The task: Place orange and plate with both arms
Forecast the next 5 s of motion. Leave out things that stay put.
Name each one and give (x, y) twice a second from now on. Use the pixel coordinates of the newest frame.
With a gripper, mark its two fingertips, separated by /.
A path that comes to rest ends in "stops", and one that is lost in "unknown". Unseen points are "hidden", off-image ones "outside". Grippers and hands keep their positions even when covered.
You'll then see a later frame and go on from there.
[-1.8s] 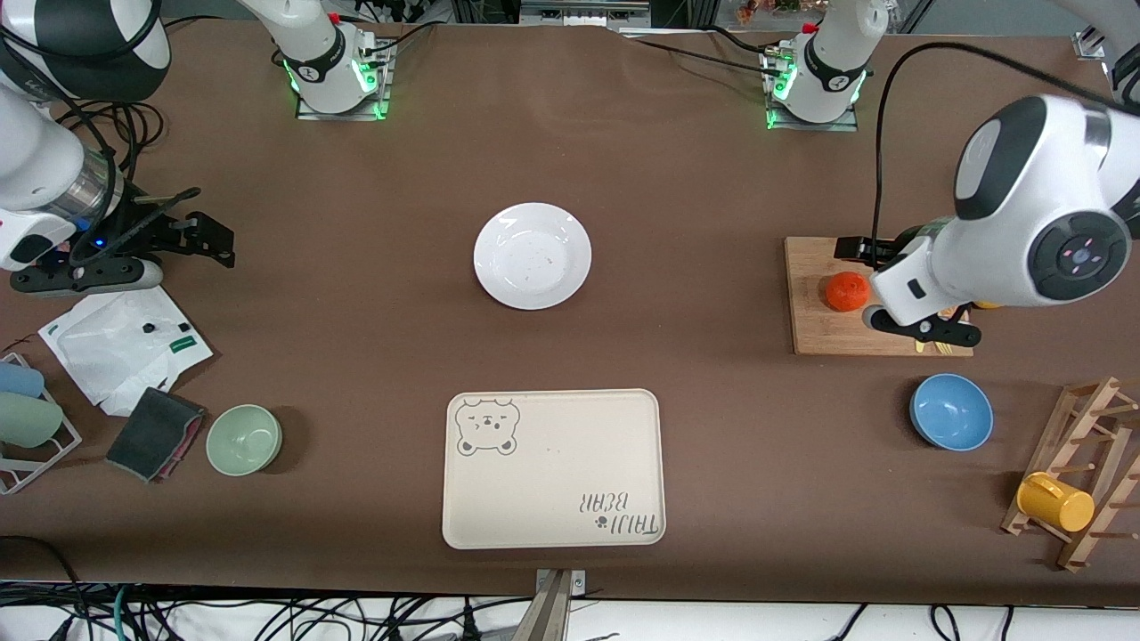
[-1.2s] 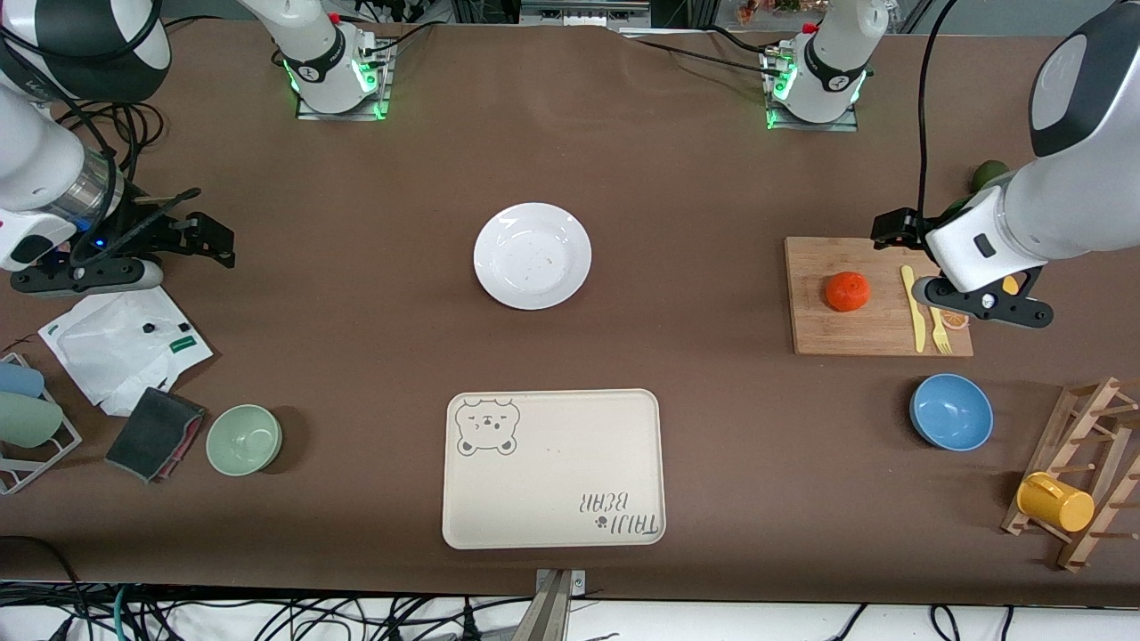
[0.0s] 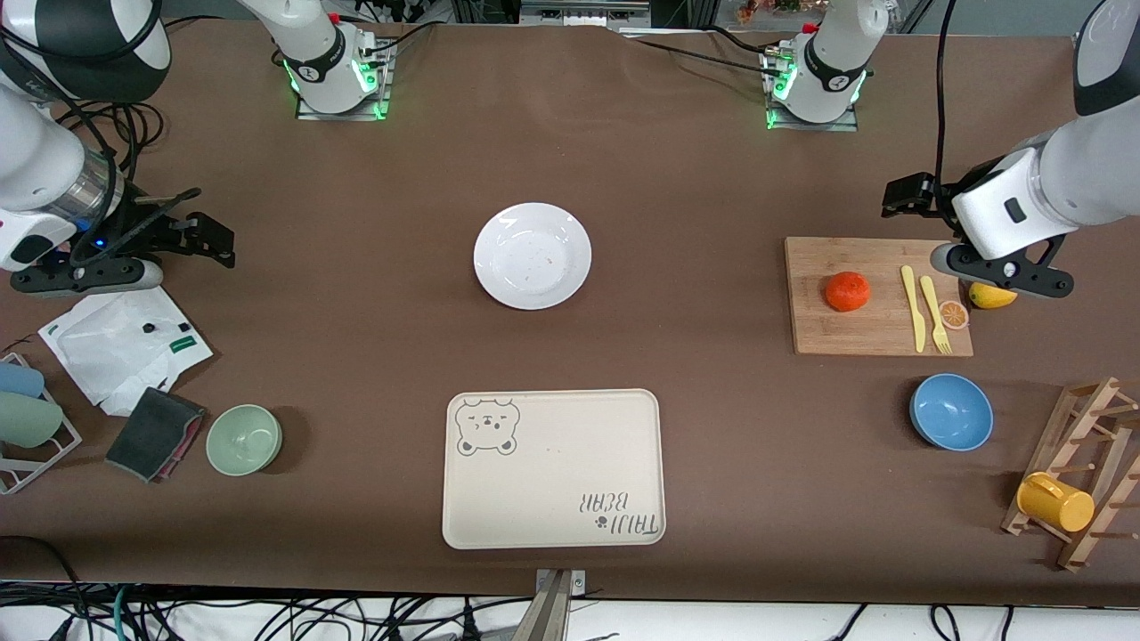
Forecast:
robot's left gripper: (889, 209)/(955, 227) (893, 221)/(959, 239) (890, 204)/(957, 219) (887, 199)/(953, 213) (887, 203)/(953, 218) (882, 214)/(947, 227) (871, 240)/(931, 250) (843, 260)/(896, 269) (836, 278)/(885, 286) (825, 287)/(870, 295) (821, 288)/(860, 296)

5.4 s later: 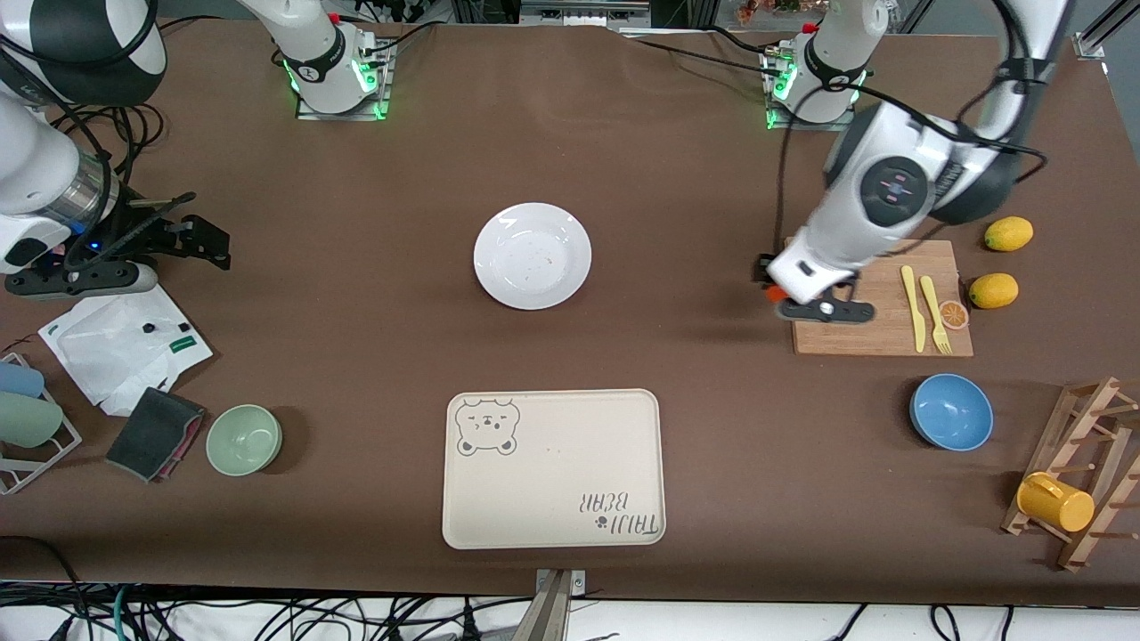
orange: (784, 287) hidden (531, 246) stops
robot's left gripper: (769, 283)/(814, 286) (587, 244)/(629, 239) (508, 243)/(546, 238) (513, 247)/(550, 242) (519, 261)/(566, 253) (625, 294)/(680, 286) (755, 305)/(818, 306) (903, 264)/(972, 261) (933, 237)/(1005, 238) (937, 239)/(1008, 239) (944, 237)/(1015, 237)
robot's right gripper: (158, 270)/(225, 264) (158, 270)/(225, 264) (158, 270)/(225, 264) (159, 270)/(226, 264) (170, 271)/(238, 264) (183, 271)/(252, 261) (176, 275)/(246, 266) (209, 275)/(278, 262) (278, 277)/(336, 258) (329, 273)/(379, 255) (393, 285)/(432, 274)

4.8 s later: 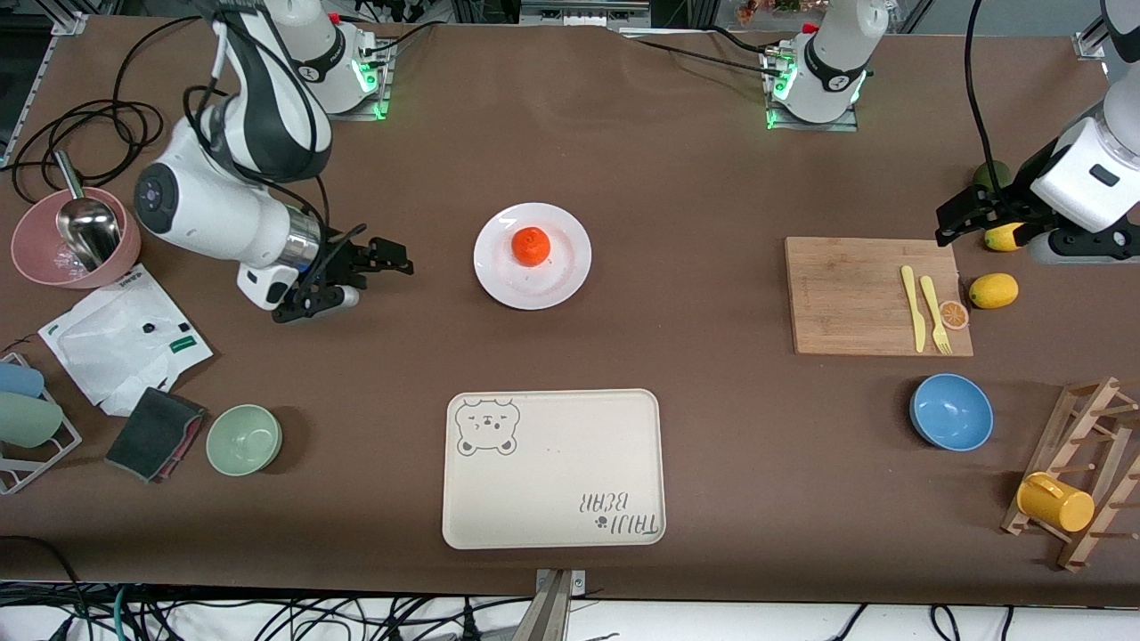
orange: (531, 246) (531, 246) (531, 246) (531, 246) (531, 246) (531, 246) (531, 246) (531, 246) (532, 247) (537, 259) (546, 280)
white plate: (533, 255) (533, 255) (533, 255) (533, 255) (533, 255) (533, 255) (533, 255) (533, 255) (533, 256) (537, 269) (544, 289)
robot's right gripper: (367, 284)/(410, 270) (426, 286)/(462, 276) (453, 293)/(482, 285) (466, 277)/(493, 273) (469, 268)/(495, 261) (476, 263)/(495, 259) (479, 259)/(497, 254) (482, 256)/(492, 254) (486, 254)/(491, 253) (490, 255)/(492, 254) (498, 276)/(500, 276)

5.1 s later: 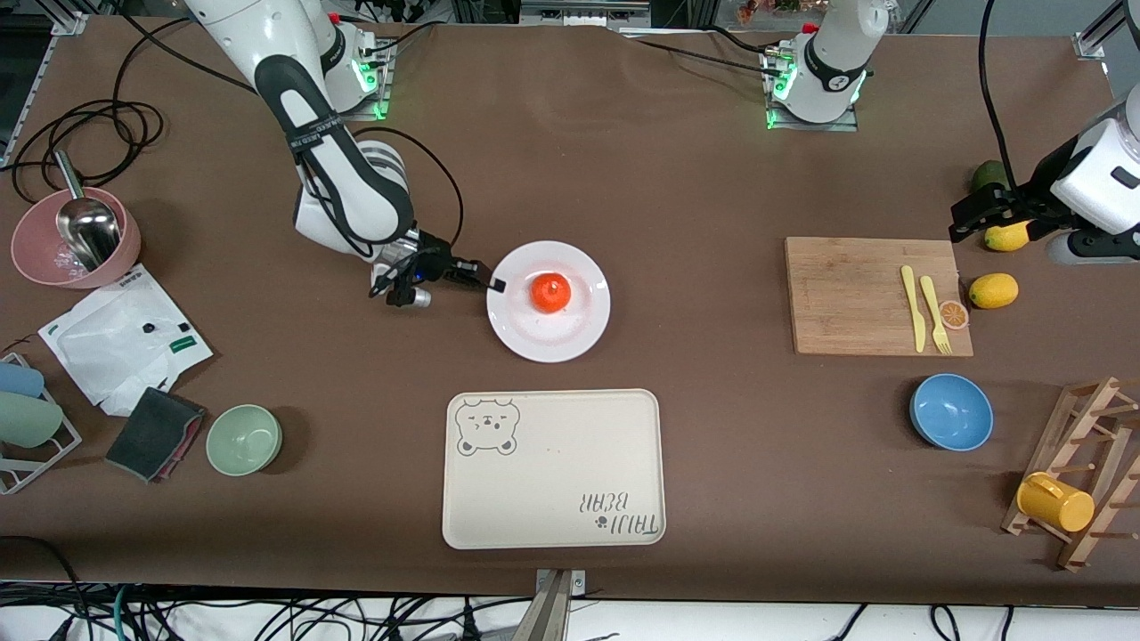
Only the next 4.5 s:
orange: (550, 292) (561, 354) (558, 412) (556, 433) stops
white plate: (549, 301) (560, 363) (556, 420) (554, 441) stops
robot's right gripper: (504, 289)/(505, 289) (523, 345)/(524, 345) (515, 403)/(516, 403) (505, 425)/(506, 425) (498, 418)/(508, 419) (464, 418)/(490, 413) (374, 373)/(420, 357) (255, 272)/(313, 255) (181, 204)/(246, 190) (178, 198)/(244, 184)

